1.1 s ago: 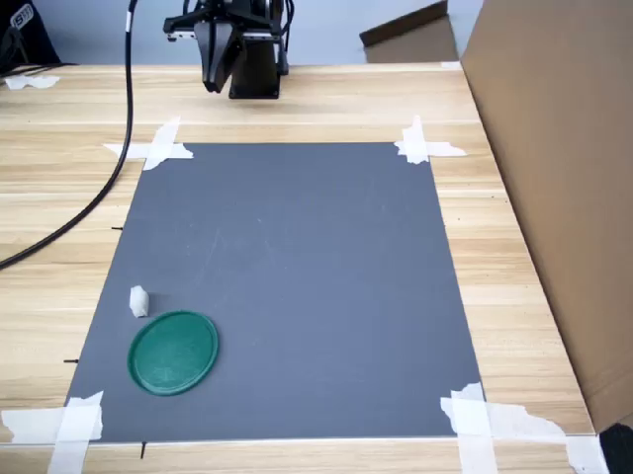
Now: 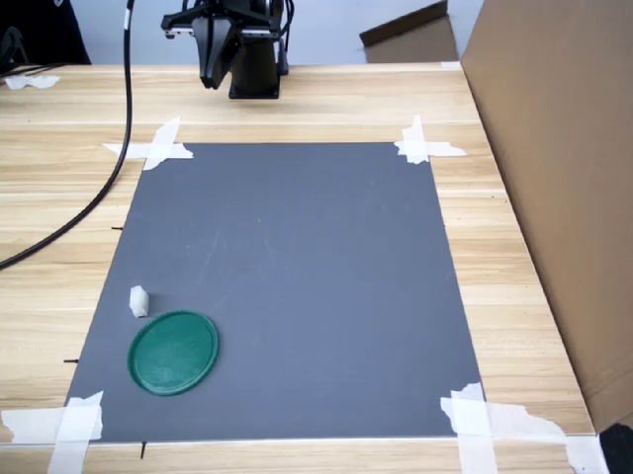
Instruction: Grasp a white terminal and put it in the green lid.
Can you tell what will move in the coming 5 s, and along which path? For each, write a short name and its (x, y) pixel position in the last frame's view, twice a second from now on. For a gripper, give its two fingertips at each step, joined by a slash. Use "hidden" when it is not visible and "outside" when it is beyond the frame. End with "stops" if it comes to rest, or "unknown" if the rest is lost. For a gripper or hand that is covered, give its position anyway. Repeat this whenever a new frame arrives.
black robot gripper: (207, 87)/(215, 88) (202, 68)/(211, 68) (222, 69)/(230, 68) (230, 105)/(238, 103) (175, 152)/(185, 150) (109, 152)/(120, 149) (81, 173)/(91, 170) (102, 221)/(111, 219) (91, 240)/(122, 234) (76, 245)/(151, 231) (83, 284)/(154, 270)

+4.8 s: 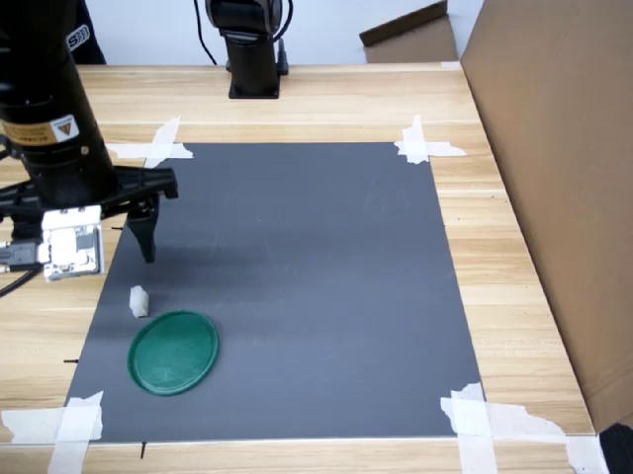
white terminal block: (139, 301) (139, 301) (139, 301) (139, 301) (142, 300) (107, 285) hidden hidden hidden (167, 339) (167, 339)
black robot gripper: (76, 275)/(150, 262) (93, 299)/(160, 283) (103, 310)/(166, 294) (123, 313)/(155, 306) (136, 310)/(153, 305) (103, 294)/(122, 289) (140, 331)/(158, 325) (160, 349)/(177, 343) (135, 339)/(202, 321) (130, 246)/(151, 240) (133, 124)/(147, 123)

